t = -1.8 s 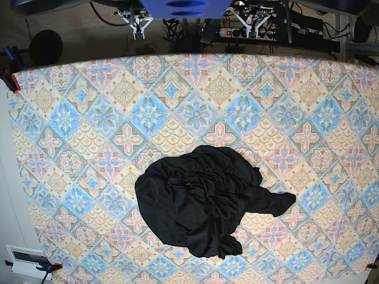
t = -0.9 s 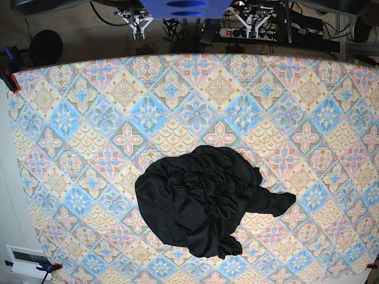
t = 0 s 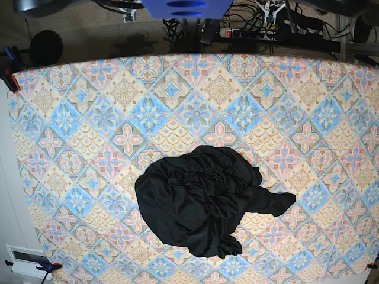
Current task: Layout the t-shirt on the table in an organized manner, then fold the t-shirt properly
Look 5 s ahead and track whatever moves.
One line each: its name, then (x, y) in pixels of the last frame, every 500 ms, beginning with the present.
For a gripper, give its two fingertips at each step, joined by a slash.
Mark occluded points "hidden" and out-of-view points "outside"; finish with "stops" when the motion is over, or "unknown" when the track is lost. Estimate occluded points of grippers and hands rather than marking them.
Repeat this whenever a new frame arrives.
black t-shirt: (201, 199) (201, 199) (201, 199) (201, 199) (201, 199) (201, 199) (201, 199) (203, 197) (214, 188) (234, 174) (246, 167)
robot's left gripper: (266, 0)/(265, 0) outside (286, 15)/(285, 15) (304, 55)/(303, 55) (296, 127)/(296, 127) (259, 171)/(254, 171) (254, 171)/(242, 173) (248, 167)/(247, 167) (309, 125)/(308, 126) (361, 108)/(361, 108) outside
robot's right gripper: outside outside (96, 26)/(96, 26) (94, 51)/(94, 51) (117, 103)/(117, 103) (126, 113)/(126, 113) (130, 114)/(129, 114) (130, 112)/(130, 112) (145, 129)/(143, 129) (148, 146)/(142, 146) (173, 159)/(166, 160)

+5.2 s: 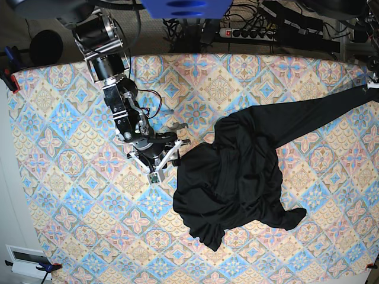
robot's left gripper: outside outside (376, 97)/(376, 97) (374, 94)/(373, 95) (374, 94)/(373, 95) (373, 94)/(373, 95) (371, 92)/(370, 92) (371, 92)/(371, 93) (363, 98)/(363, 98) (356, 98)/(356, 99) (346, 99)/(345, 99)
robot's right gripper: (177, 160)/(167, 162) (186, 160)/(175, 163) (210, 170)/(199, 174) (202, 176)/(191, 179) (208, 182)/(197, 187) (216, 163)/(201, 172) (219, 162)/(204, 170) (215, 157)/(213, 159) (205, 165)/(205, 166) (161, 175)/(161, 175) (136, 165)/(133, 165)

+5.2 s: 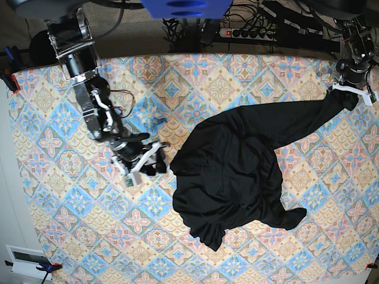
black t-shirt: (242, 166) (242, 166) (242, 166) (242, 166) (242, 166) (236, 168) (217, 168) (193, 162) stops
robot's left gripper: (346, 98)/(345, 99) (346, 97)/(345, 97) (346, 98)/(345, 98) (346, 98)/(345, 98) (346, 98)/(345, 98) (335, 103)/(334, 103) (298, 116)/(297, 116) (274, 104)/(273, 104) (278, 117)/(273, 115) (287, 150)/(274, 149) (292, 188)/(281, 192)
robot's right gripper: (160, 168)/(151, 170) (203, 168)/(192, 172) (203, 164)/(189, 169) (200, 166)/(196, 167) (207, 174)/(206, 174) (160, 180)/(160, 180) (97, 168)/(97, 168) (69, 138)/(68, 138) (69, 117)/(69, 117) (69, 128)/(69, 128) (73, 124)/(73, 124)

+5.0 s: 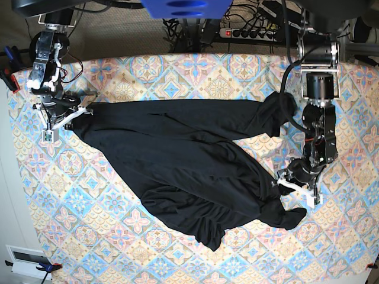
black t-shirt: (191, 160) (191, 160) (197, 158) (211, 155) (223, 152) (232, 151) (230, 153) (229, 155) (227, 157) (225, 160) (224, 162)
robot's left gripper: (292, 188)/(281, 192) (274, 185)/(263, 189) (301, 183)/(300, 183) (347, 147)/(347, 147) (347, 137)/(340, 140) (340, 163)/(330, 169) (317, 162)/(306, 165) (309, 216)/(308, 216) outside outside (306, 239)/(295, 240)
robot's right gripper: (73, 124)/(73, 124) (81, 123)/(81, 123) (80, 134)/(80, 134) (80, 137)/(79, 137) (96, 135)/(96, 135) (96, 136)/(96, 136) (97, 136)/(97, 136) (97, 136)/(96, 136) (97, 137)/(97, 137) (97, 137)/(97, 137) (101, 134)/(101, 134)

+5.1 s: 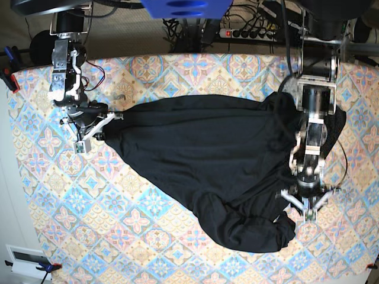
black t-shirt: (223, 162) (220, 162) (220, 162) (221, 162) (223, 162) (224, 164) (219, 167) (216, 168) (216, 169) (208, 170) (197, 170)
robot's left gripper: (310, 221)/(300, 222) (319, 165)/(306, 167) (314, 160)/(301, 164) (313, 175)/(311, 176) (346, 242)/(344, 243) outside (333, 283)/outside (337, 273)/(328, 278) (323, 170)/(314, 173) (300, 167)/(287, 170) (298, 180)/(285, 184)
robot's right gripper: (104, 134)/(104, 134) (112, 134)/(112, 134) (113, 134)/(112, 134) (113, 134)/(112, 134) (112, 137)/(112, 137) (107, 167)/(107, 167) (103, 175)/(103, 175) (99, 173)/(99, 173) (99, 174)/(99, 174) (66, 166)/(66, 166) (57, 162)/(52, 160)

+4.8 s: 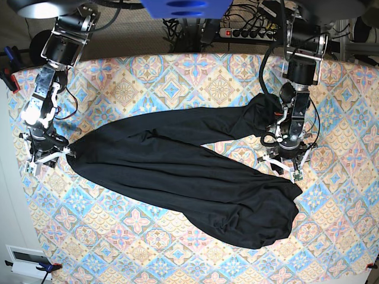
black t-shirt: (197, 170) (197, 170) (197, 170) (197, 170) (198, 169) (201, 167) (201, 167) (202, 167) (212, 182) (246, 204) (242, 202)
robot's left gripper: (294, 171)/(281, 174) (292, 188)/(280, 191) (280, 212)/(279, 212) (301, 184)/(300, 184) (307, 168)/(304, 169) (307, 172)/(295, 176) (305, 191)/(294, 198) (283, 212)/(283, 212) outside outside outside
robot's right gripper: (56, 162)/(51, 160) (63, 162)/(58, 160) (65, 161)/(60, 159) (66, 161)/(61, 159) (69, 154)/(64, 152) (81, 157)/(76, 156) (82, 157)/(77, 156) (82, 157)/(76, 156) (83, 157)/(77, 156) (82, 158)/(76, 156) (98, 156)/(93, 155)

